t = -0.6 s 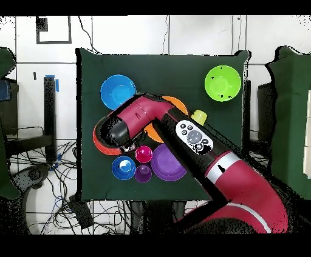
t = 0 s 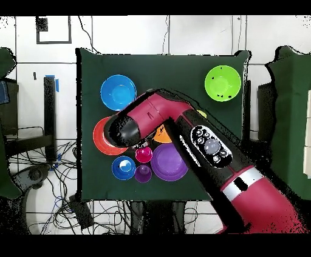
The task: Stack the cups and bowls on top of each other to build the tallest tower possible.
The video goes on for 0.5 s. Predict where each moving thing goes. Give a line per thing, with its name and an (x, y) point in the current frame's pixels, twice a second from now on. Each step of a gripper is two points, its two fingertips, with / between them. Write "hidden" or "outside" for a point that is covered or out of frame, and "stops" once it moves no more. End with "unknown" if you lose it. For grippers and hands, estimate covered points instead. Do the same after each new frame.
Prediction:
gripper: (144, 141)/(141, 131) (154, 143)/(152, 133)

